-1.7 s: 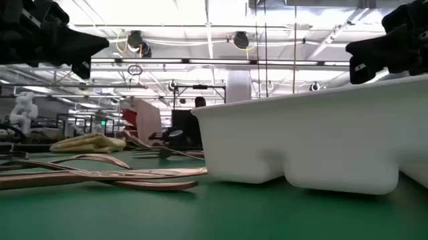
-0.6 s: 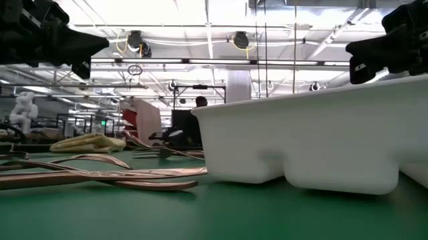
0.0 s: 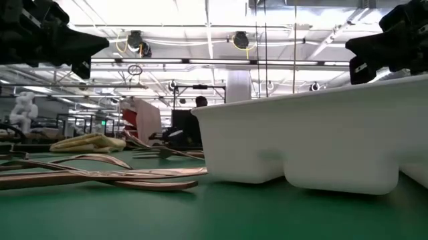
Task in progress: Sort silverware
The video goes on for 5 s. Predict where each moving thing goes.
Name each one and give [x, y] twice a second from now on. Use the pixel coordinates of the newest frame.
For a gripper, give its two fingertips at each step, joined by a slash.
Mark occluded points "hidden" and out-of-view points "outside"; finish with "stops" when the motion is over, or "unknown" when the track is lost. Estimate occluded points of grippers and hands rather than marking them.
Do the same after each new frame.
copper fork: [8, 155] [8, 155] [8, 155] [8, 155] [8, 155] [8, 155] [8, 155] [8, 155] [11, 155] [17, 155] [24, 155]
robot's left gripper: [107, 42]/[106, 41] [106, 33]/[105, 32] [105, 20]/[104, 19] outside outside [139, 3]/outside [111, 71]/[107, 65] [48, 109]/[38, 106] [22, 143]/[12, 143] [22, 151]/[10, 151] [17, 168]/[6, 170]
robot's right gripper: [346, 43]/[346, 43] [340, 42]/[340, 42] [329, 53]/[329, 53] [330, 48]/[330, 48] [329, 48]/[329, 48] [331, 43]/[328, 53] [330, 46]/[327, 59] [330, 49]/[327, 62] [330, 49]/[327, 62] [330, 51]/[327, 64] [329, 54]/[327, 67]

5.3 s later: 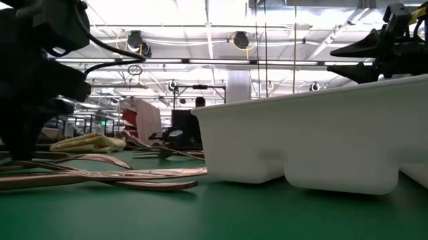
copper fork: [28, 155] [81, 96] [136, 49] [199, 56] [257, 57] [288, 66] hidden hidden hidden hidden hidden
robot's left gripper: [19, 165]/[18, 165] [64, 129]/[64, 129] [158, 32]/[158, 31] [221, 43]/[221, 43] [274, 43]/[274, 42] [304, 68]/[305, 66] [294, 114]/[294, 113] [293, 117]/[299, 105] [255, 71]/[259, 61] [200, 116]/[201, 114] [186, 153]/[185, 155]

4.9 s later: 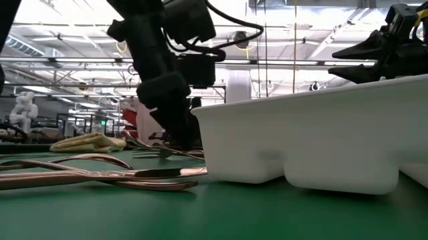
copper spoon: [161, 147] [161, 147] [159, 148] [217, 55] [276, 44] [336, 33] [380, 39] [401, 69] hidden hidden hidden
robot's left gripper: [189, 149]/[189, 150] [176, 157]/[174, 160] [174, 161]/[174, 161] [250, 61]/[250, 60] [286, 31]/[287, 30] [339, 33]/[340, 33] [388, 66]/[389, 65] [406, 85]/[408, 84] [397, 99]/[399, 99] [408, 117]/[410, 116] [415, 122]/[422, 119]
robot's right gripper: [331, 58]/[328, 71] [331, 58]/[328, 71] [331, 57]/[328, 71] [331, 58]/[328, 71] [331, 59]/[328, 73] [330, 59]/[328, 73] [332, 58]/[329, 72] [332, 61]/[329, 76] [331, 66]/[329, 80] stops

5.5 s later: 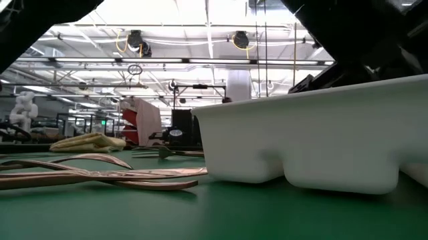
robot's left gripper: [423, 106]/outside outside outside outside outside outside outside outside outside outside outside
robot's right gripper: [334, 65]/[330, 80] [343, 44]/[336, 59] outside/[305, 7] [212, 29]/[214, 35] [186, 106]/[190, 107] [185, 141]/[190, 141] [211, 84]/[215, 84] [273, 121]/[276, 120] [293, 135]/[298, 134] [296, 148]/[300, 147] [298, 154]/[302, 153]

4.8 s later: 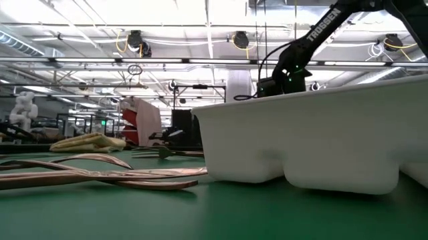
slender copper utensil: hidden hidden hidden hidden hidden hidden hidden hidden hidden [308, 47] [299, 31]
robot's right gripper: [297, 154]/[302, 153] [307, 152]/[309, 151] [309, 133]/[312, 134] [313, 147]/[327, 150] [309, 149]/[324, 152] [313, 161]/[328, 164] [309, 159]/[322, 161] [314, 159]/[315, 159] [303, 119]/[303, 119] [319, 60]/[319, 60] [307, 44]/[307, 44]

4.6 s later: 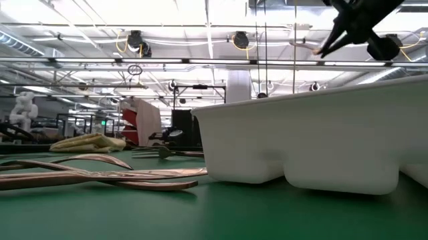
slender copper utensil: [308, 47] [297, 27] [285, 6] [283, 2] [282, 1] [281, 1] hidden hidden hidden hidden hidden
robot's left gripper: outside outside outside outside outside [281, 4]/outside [273, 25]/[276, 15] [275, 7]/outside outside outside outside
robot's right gripper: [317, 54]/[317, 54] [303, 43]/[303, 43] [284, 8]/[284, 8] [284, 8]/[284, 8] [283, 5]/[283, 5] [282, 4]/[282, 4] outside [282, 0]/[282, 1] outside outside outside

